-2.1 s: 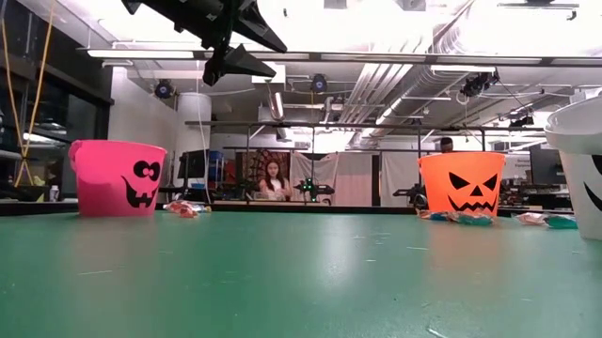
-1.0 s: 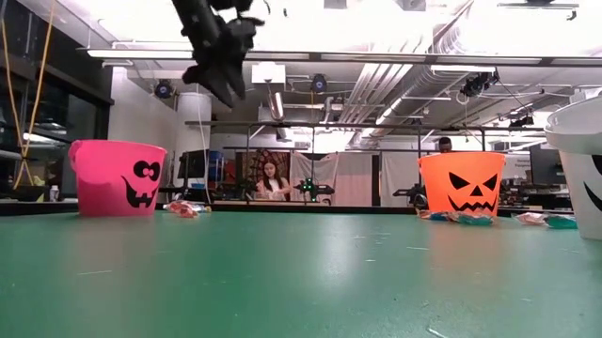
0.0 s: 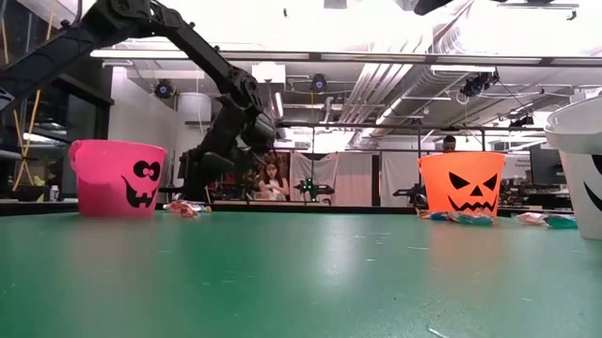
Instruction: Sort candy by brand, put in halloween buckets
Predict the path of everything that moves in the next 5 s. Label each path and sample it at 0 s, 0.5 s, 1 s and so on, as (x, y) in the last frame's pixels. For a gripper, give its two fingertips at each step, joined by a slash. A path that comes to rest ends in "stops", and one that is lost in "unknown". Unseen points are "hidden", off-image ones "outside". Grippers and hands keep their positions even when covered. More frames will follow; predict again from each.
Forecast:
red wrapped candy: (177, 207) (209, 186) (258, 149) (417, 46) (551, 25) hidden hidden hidden hidden hidden hidden
robot's left gripper: (184, 195)/(188, 199) (183, 204)/(184, 205) (260, 145)/(260, 145) (399, 35)/(399, 35) (557, 11)/(557, 11) (588, 82)/(600, 69) (480, 87)/(499, 53) (350, 92)/(357, 67) (285, 22)/outside outside outside
robot's right gripper: outside/(421, 14) outside/(419, 12) outside outside outside outside outside outside/(458, 8) (452, 148)/(478, 152) (448, 207)/(472, 207) (470, 217)/(474, 216)

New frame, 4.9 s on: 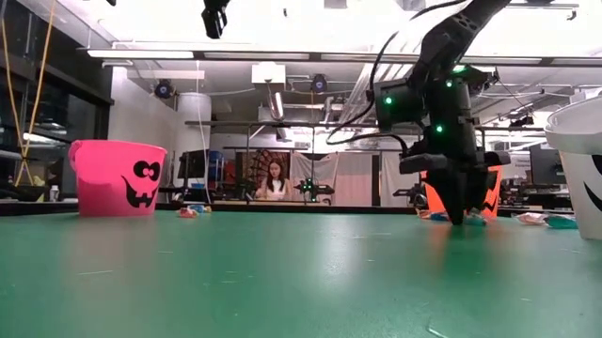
pink wrapped candy: (531, 219) (531, 219) (531, 219) (531, 219) (531, 219) (531, 219) (531, 219) (531, 219) (533, 217) (435, 171) hidden
robot's left gripper: outside outside outside outside outside (264, 32)/(264, 3) (263, 38)/(264, 11) (260, 52)/(262, 27) (259, 54)/(262, 29) (257, 58)/(261, 35) (255, 65)/(262, 41)
robot's right gripper: (462, 225)/(476, 222) (488, 102)/(488, 103) outside outside (493, 54)/(522, 61) (500, 125)/(535, 124) (515, 193)/(556, 191) (519, 209)/(560, 208) (518, 226)/(551, 226) (435, 172)/(435, 172) (593, 32)/(592, 32)

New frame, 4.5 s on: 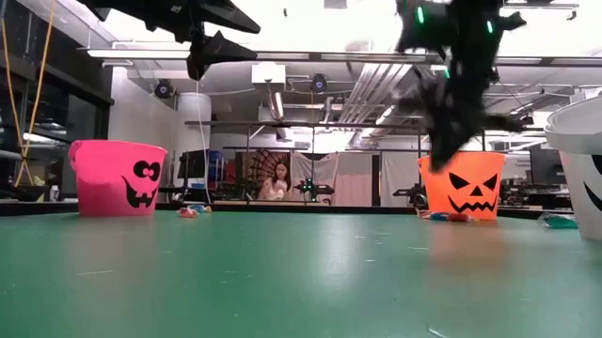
robot's left gripper: (257, 58)/(261, 35) (255, 65)/(262, 41) (261, 47)/(267, 17) (264, 30)/outside (270, 47)/(276, 16) (273, 59)/(280, 25) stops
robot's right gripper: (435, 172)/(435, 172) (593, 32)/(592, 32) outside outside outside outside outside outside outside outside outside

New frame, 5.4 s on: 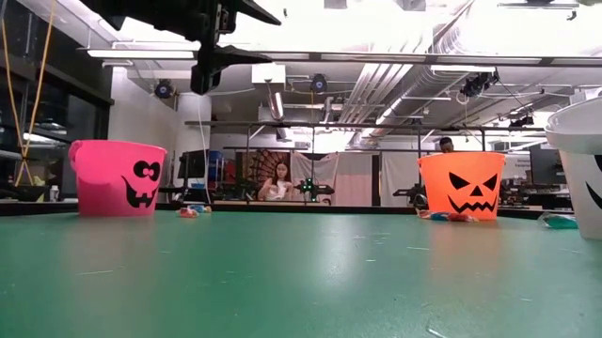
robot's left gripper: (274, 60)/(281, 27) (278, 48)/(283, 14) (278, 49)/(283, 15) (277, 41)/(280, 5) (281, 13)/outside (278, 62)/(280, 41) (280, 113)/(282, 94) (285, 103)/(286, 84) (309, 59)/(307, 33) outside outside
robot's right gripper: outside outside outside (493, 74)/(531, 82) (519, 129)/(558, 129) (504, 153)/(539, 156) (527, 165)/(567, 162) (537, 220)/(578, 213) (539, 220)/(541, 220) (447, 85)/(447, 86) outside

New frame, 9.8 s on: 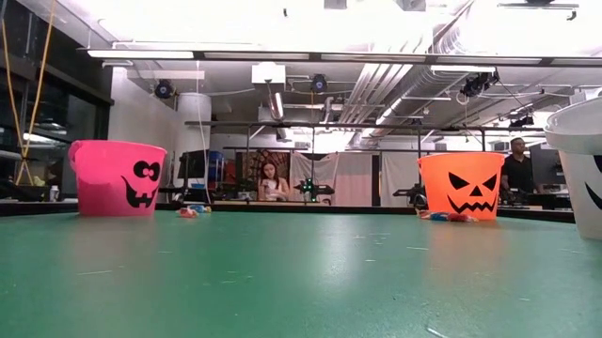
yellow candy packet: hidden hidden hidden hidden hidden hidden hidden hidden hidden (12, 21) (23, 122)
robot's right gripper: outside outside outside outside outside outside outside outside/(503, 10) outside/(512, 20) stops

